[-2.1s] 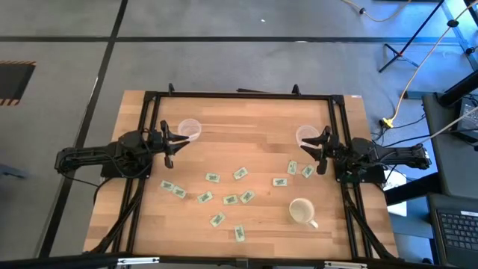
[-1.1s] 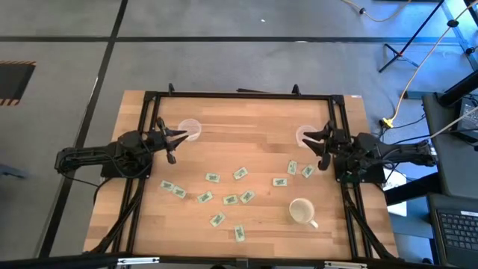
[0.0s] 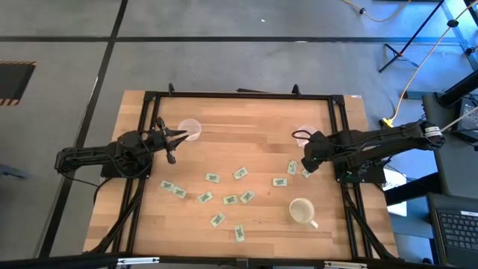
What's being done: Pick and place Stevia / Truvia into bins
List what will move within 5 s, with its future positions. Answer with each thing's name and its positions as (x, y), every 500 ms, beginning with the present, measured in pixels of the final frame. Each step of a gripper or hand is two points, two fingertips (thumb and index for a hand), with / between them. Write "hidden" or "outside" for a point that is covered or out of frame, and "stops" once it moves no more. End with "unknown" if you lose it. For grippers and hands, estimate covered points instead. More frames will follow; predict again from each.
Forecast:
robot's right gripper: (314, 157)/(319, 153) (316, 162)/(322, 159) (313, 165)/(318, 161) (310, 166)/(314, 163) (312, 169)/(316, 166) (313, 170)/(315, 169) (314, 169)/(314, 169) (315, 156)/(315, 156) (316, 137)/(316, 137) (314, 134)/(314, 134) (311, 138)/(311, 138)

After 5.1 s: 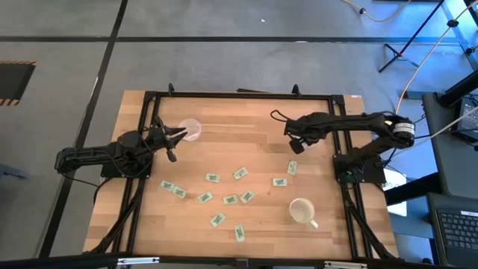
human hand: outside outside outside outside (36, 97)/(44, 105) (76, 104)/(74, 112) outside outside outside outside outside
robot's right gripper: (311, 139)/(311, 139) (310, 140)/(313, 137) (298, 141)/(302, 136) (291, 162)/(293, 156) (290, 166)/(292, 160) (289, 163)/(291, 158) (291, 164)/(293, 158) (292, 163)/(292, 162) (287, 160)/(287, 160) (299, 140)/(299, 140) (305, 132)/(305, 132)

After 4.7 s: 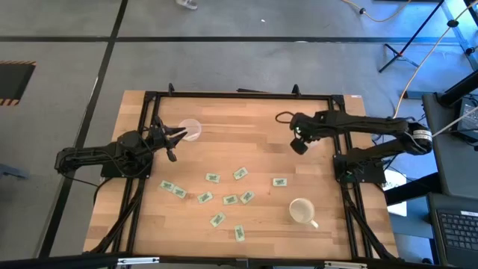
robot's right gripper: (304, 135)/(304, 135) (308, 134)/(308, 134) (309, 133)/(310, 132) (292, 145)/(295, 141) (286, 170)/(285, 164) (284, 179)/(283, 174) (286, 181)/(285, 176) (286, 178)/(286, 177) (291, 155)/(291, 155) (309, 137)/(309, 137) (313, 137)/(313, 137)

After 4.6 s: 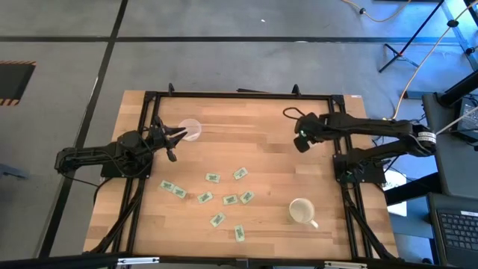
robot's left gripper: (185, 128)/(187, 132) (185, 128)/(187, 132) (185, 128)/(187, 132) (188, 139)/(188, 143) (195, 155)/(194, 162) (183, 181)/(182, 186) (169, 182)/(168, 186) (167, 182)/(167, 185) (167, 184)/(167, 186) (165, 183)/(165, 183) (183, 157)/(183, 157)
robot's right gripper: (311, 136)/(311, 136) (313, 137)/(313, 137) (312, 138)/(314, 137) (289, 126)/(293, 122) (275, 138)/(278, 134) stops

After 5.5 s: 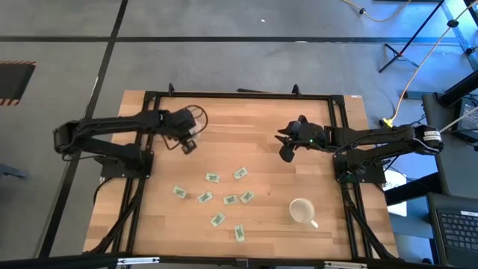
robot's left gripper: (190, 136)/(191, 136) (187, 129)/(187, 129) (186, 127)/(188, 129) (197, 159)/(196, 162) (191, 181)/(189, 184) (186, 188)/(185, 191) (188, 189)/(186, 195) (186, 189)/(185, 194) (187, 192)/(187, 192) (199, 161)/(199, 161) (195, 128)/(195, 128)

